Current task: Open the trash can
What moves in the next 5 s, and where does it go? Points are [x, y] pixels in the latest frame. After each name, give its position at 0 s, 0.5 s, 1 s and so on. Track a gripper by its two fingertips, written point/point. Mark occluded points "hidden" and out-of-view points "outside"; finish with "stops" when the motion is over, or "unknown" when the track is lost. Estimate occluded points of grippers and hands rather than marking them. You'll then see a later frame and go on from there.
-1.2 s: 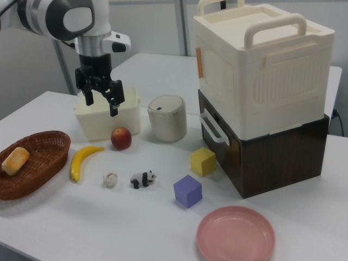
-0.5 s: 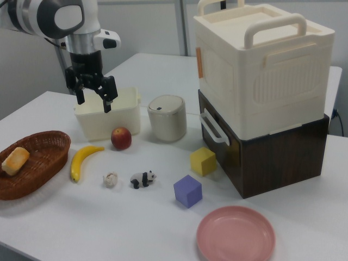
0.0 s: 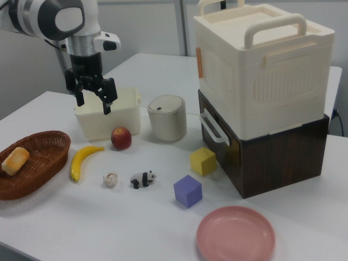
black robot gripper: [80, 105]/[107, 114] [82, 107]/[108, 115] [84, 109]/[109, 117] [88, 111]/[112, 117] [106, 110]/[123, 114] [122, 109]/[134, 112] [138, 108]/[145, 110] [154, 108]/[157, 109] [157, 101]/[159, 102] [156, 101]/[158, 102] [157, 106]/[159, 107]

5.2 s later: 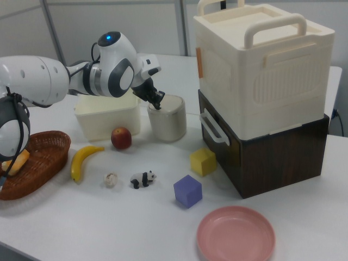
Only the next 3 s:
small beige trash can: [167, 118] [167, 115] [168, 113] stops
black robot gripper: [157, 108]/[159, 109] [156, 99]/[158, 100] [155, 90]/[157, 91] [154, 81]/[157, 82] [126, 94]/[135, 96] [98, 107]/[114, 110] [99, 98]/[122, 105]

